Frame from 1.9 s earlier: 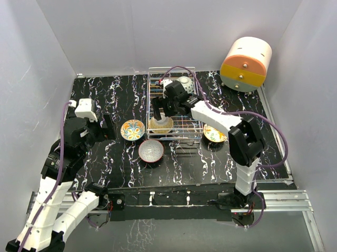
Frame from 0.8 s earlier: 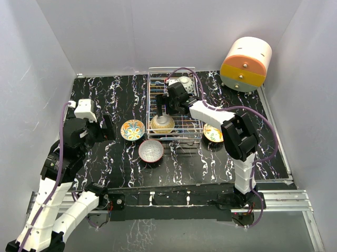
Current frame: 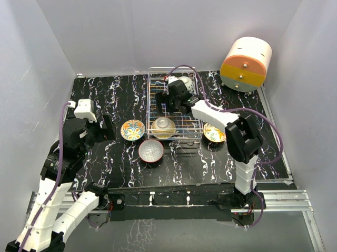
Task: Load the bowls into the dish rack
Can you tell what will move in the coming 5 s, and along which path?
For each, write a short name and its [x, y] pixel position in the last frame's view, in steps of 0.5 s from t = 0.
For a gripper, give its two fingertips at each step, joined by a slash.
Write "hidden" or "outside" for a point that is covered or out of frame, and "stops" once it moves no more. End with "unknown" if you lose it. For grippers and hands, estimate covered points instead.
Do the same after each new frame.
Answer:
white bowl with orange flower and green leaves: [216, 131] [216, 131] [216, 131] [216, 131] [216, 131] [216, 131] [216, 131] [215, 131] [218, 128] [220, 125] [223, 121]
robot's left gripper: [93, 125]/[115, 124] [95, 123]/[117, 123] [100, 123]/[121, 123] [100, 124]/[121, 124] [101, 125]/[122, 125] [100, 125]/[121, 125] [99, 126]/[120, 127] stops
robot's right gripper: [157, 110]/[173, 107] [195, 92]/[214, 94] [216, 125]/[233, 130] [212, 134]/[225, 139] [213, 139]/[226, 145] [215, 136]/[227, 143] [218, 137]/[225, 141] [222, 137]/[225, 139] [231, 128]/[233, 130] [229, 123]/[239, 129] [219, 109]/[233, 114]

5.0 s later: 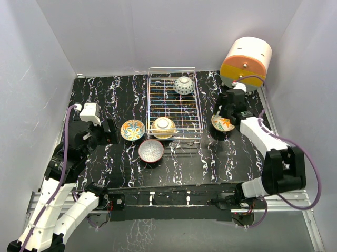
white bowl with orange flower and green leaves: [223, 121] [224, 121] [224, 121] [228, 123] [225, 114] [186, 78] [161, 92] [155, 92] [157, 94] [162, 95] [166, 96]
robot's left gripper: [98, 128]/[119, 128] [98, 129]/[119, 130] [98, 129]/[119, 129] [98, 129]/[119, 129] [98, 129]/[119, 129] [98, 127]/[119, 128] [95, 126]/[116, 126] [91, 128]/[113, 127] stops
robot's right gripper: [216, 110]/[229, 113] [207, 122]/[220, 124] [211, 125]/[220, 126] [217, 120]/[219, 120] [212, 108]/[214, 109] [180, 75]/[181, 76] [157, 87]/[157, 87] [152, 86]/[153, 87] [155, 88]/[156, 89] [161, 89]/[165, 97] [165, 92]/[173, 103]

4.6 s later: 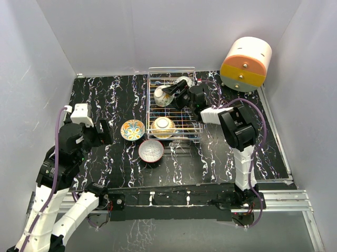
white bowl with orange flower and green leaves: [164, 96] [167, 96] [167, 97] [167, 97] [167, 97] [167, 97] [167, 97] [167, 97] [169, 100] [180, 110] [187, 118]
robot's right gripper: [163, 89]/[169, 100] [165, 93]/[174, 104] [166, 97]/[178, 106] [160, 90]/[177, 92] [162, 94]/[178, 92] [162, 93]/[177, 90] [161, 94]/[175, 91] [163, 91]/[172, 89] [166, 94]/[175, 92] [177, 103]/[187, 101] [185, 114]/[194, 112]

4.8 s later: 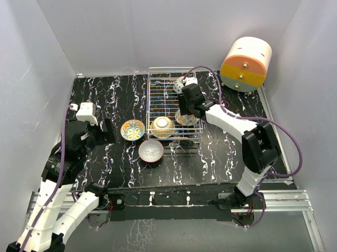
white bowl with orange flower and green leaves: [187, 116] [187, 121] [185, 122] [185, 123] [185, 124] [186, 125] [187, 127] stops
robot's left gripper: [94, 128]/[116, 128] [95, 128]/[116, 128] [95, 129]/[116, 128] [95, 129]/[117, 129] [95, 129]/[117, 129] [95, 129]/[117, 129] [95, 129]/[117, 129] [95, 129]/[117, 129] [88, 127]/[110, 124] [76, 125]/[98, 119] [70, 129]/[93, 122]
robot's right gripper: [183, 110]/[193, 108] [184, 115]/[194, 113] [185, 118]/[191, 117] [182, 116]/[193, 113] [177, 111]/[189, 108] [178, 114]/[189, 111] [179, 118]/[191, 115] [175, 111]/[192, 106] [153, 133]/[169, 120] [141, 171]/[152, 154] [143, 170]/[153, 156]

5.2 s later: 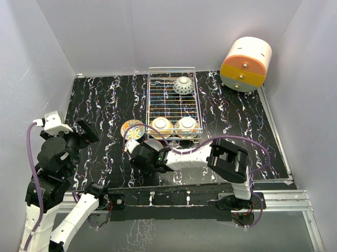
grey bowl with red rim: [151, 151] [152, 150] hidden [148, 117] [153, 92] [156, 94] [157, 94] [160, 97] [164, 101] [164, 102] [162, 104]
robot's left gripper: [70, 129]/[93, 122] [71, 130]/[93, 123] [70, 130]/[93, 123] [70, 130]/[93, 123] [63, 131]/[87, 123] [61, 133]/[84, 124] [61, 132]/[84, 124] [61, 132]/[84, 124] [62, 132]/[85, 124] [64, 132]/[87, 124] [65, 131]/[88, 123]
robot's right gripper: [143, 165]/[150, 155] [146, 160]/[147, 157] [137, 164]/[138, 162] [143, 116]/[144, 115] [153, 87]/[153, 88] [155, 85]/[155, 86] [155, 86]/[156, 88] [157, 88]/[163, 98] [161, 91]/[170, 101] [161, 82]/[174, 89] [163, 96]/[178, 99]

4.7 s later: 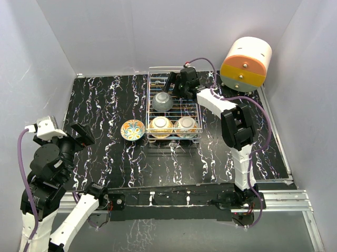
robot's right gripper: [163, 90]/[177, 95] [155, 101]/[172, 100] [156, 102]/[173, 100] [155, 106]/[172, 103] [155, 107]/[171, 103] [157, 104]/[174, 101] [156, 93]/[172, 91] [157, 91]/[174, 90] [159, 87]/[176, 84] [156, 101]/[172, 98] [158, 101]/[173, 99]

